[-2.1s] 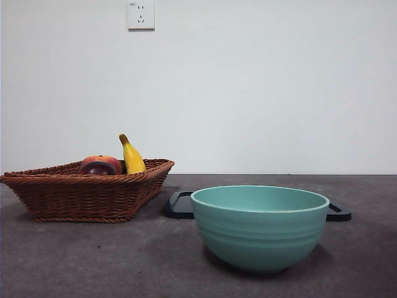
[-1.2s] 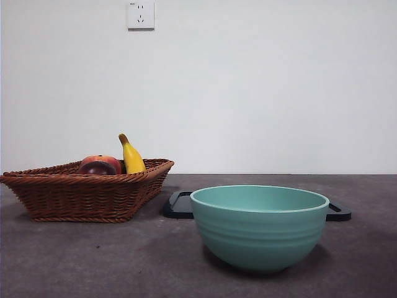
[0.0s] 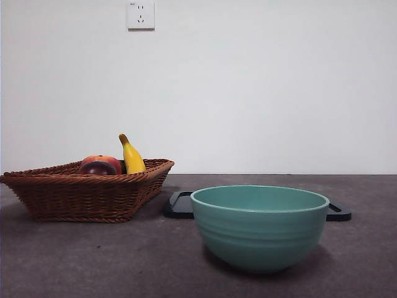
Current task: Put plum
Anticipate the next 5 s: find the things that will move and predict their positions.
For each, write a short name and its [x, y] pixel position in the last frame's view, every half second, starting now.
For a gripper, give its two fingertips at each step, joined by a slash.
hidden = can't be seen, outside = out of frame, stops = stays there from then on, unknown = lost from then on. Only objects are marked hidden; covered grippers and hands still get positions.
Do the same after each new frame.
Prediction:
dark purple plum: [97, 177] [97, 177] [97, 177] [97, 177] [97, 177] [97, 177] [97, 177] [95, 172] [104, 125] [169, 67] [241, 172]
left gripper: outside outside outside outside [24, 74]/[71, 44] [65, 133]/[112, 122] [79, 177]/[122, 176] [80, 178]/[112, 180] [93, 134]/[122, 137] [162, 87]/[191, 75] [225, 186]/[264, 187]

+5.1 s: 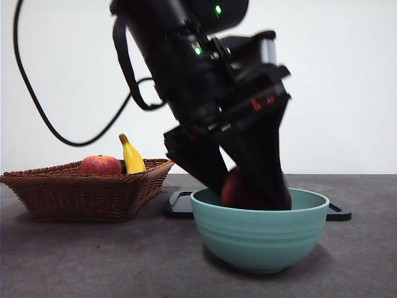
dark purple plum: [256, 193] [254, 214] [257, 214] [259, 215] [259, 215] [259, 215] [259, 215] [259, 215] [259, 215] [259, 214] [253, 192]
teal bowl: [260, 228] [254, 227] [256, 229] [259, 230] [260, 230] [260, 230] [260, 230] [260, 230] [260, 230] [259, 229] [253, 202]
left gripper: [238, 206]/[279, 210] [236, 222]/[275, 228] [239, 177]/[288, 175] [243, 103]/[292, 88] outside [13, 43]/[22, 0] stops
right gripper: outside outside outside outside outside outside [345, 76]/[374, 101] [291, 171]/[327, 183] [286, 204]/[306, 200] [291, 204]/[302, 200] [283, 183]/[292, 179]

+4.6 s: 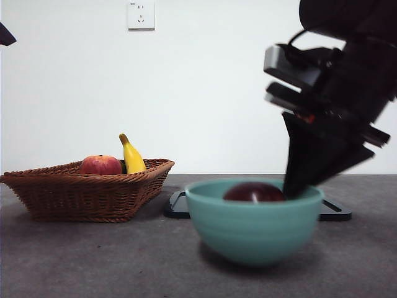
dark purple plum: [254, 208] [253, 187] [251, 172] [251, 181] stops
teal bowl: [254, 222] [252, 197] [250, 179] [250, 187] stops
left gripper: [15, 42]/[24, 0] [15, 42]/[24, 0] [16, 42]/[24, 0] [16, 42]/[24, 0] [16, 42]/[24, 0] [16, 42]/[24, 0] [16, 42]/[24, 0] [20, 41]/[29, 0] [97, 31]/[115, 0] [175, 57]/[203, 35] [226, 124]/[262, 113]
right gripper: [287, 197]/[297, 192] [281, 178]/[290, 176] [277, 165]/[285, 164] [274, 172]/[285, 172] [284, 85]/[303, 92] [336, 10]/[356, 12] [378, 7]/[395, 33] outside outside outside outside

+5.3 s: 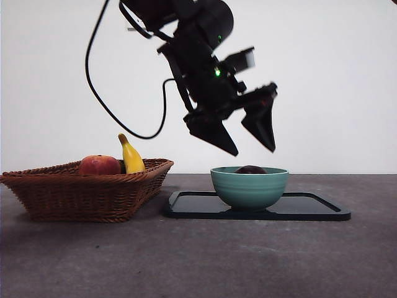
dark purple plum: [251, 182] [251, 182] [252, 181] [254, 160] [256, 129] hidden [90, 23] [83, 119] [76, 174] [79, 177] [80, 178]
left gripper: [236, 155]/[274, 151] [238, 171]/[272, 172] [243, 178]/[272, 180] [245, 160]/[270, 162] [246, 125]/[275, 127] outside outside [76, 117]/[107, 115] [73, 175]/[103, 178] [74, 175]/[106, 179] [72, 150]/[110, 148]
right gripper: outside outside outside outside [393, 5]/[396, 31] [391, 3]/[396, 29] [388, 2]/[396, 27] [388, 2]/[396, 27] [388, 1]/[396, 26] [388, 0]/[396, 23] [388, 0]/[396, 20]

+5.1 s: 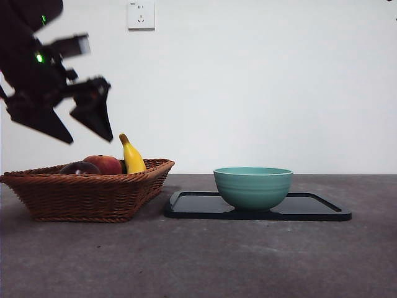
teal bowl: [253, 189] [253, 189] [253, 189] [253, 189] [253, 189] [253, 175] [254, 139] [276, 84] [279, 140] [266, 207] [257, 230]
left gripper: [71, 143]/[111, 140] [54, 61]/[83, 36] [37, 34]/[58, 0] [30, 32]/[51, 0] stops
right gripper: [388, 0]/[396, 20] [386, 0]/[396, 19] [374, 2]/[391, 23] [339, 30]/[361, 50] [283, 112]/[305, 121] [274, 150]/[292, 155] [282, 131]/[291, 132] [309, 71]/[326, 77] [312, 128]/[330, 130] [297, 191]/[317, 191] [280, 199]/[320, 203]

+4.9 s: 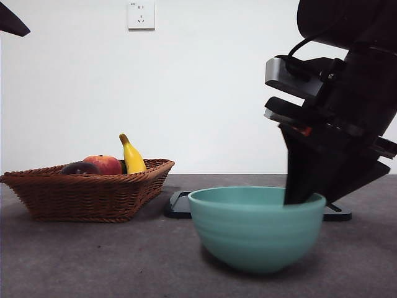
left gripper: [29, 33]/[50, 0] [26, 35]/[47, 0] [26, 35]/[47, 0] [24, 35]/[46, 0] [25, 31]/[46, 0] [33, 5]/[52, 0] [34, 4]/[53, 0] [35, 2]/[54, 0] outside outside outside
right gripper: [287, 207]/[312, 206] [303, 131]/[351, 145] [367, 12]/[396, 34] outside outside outside outside outside outside outside outside

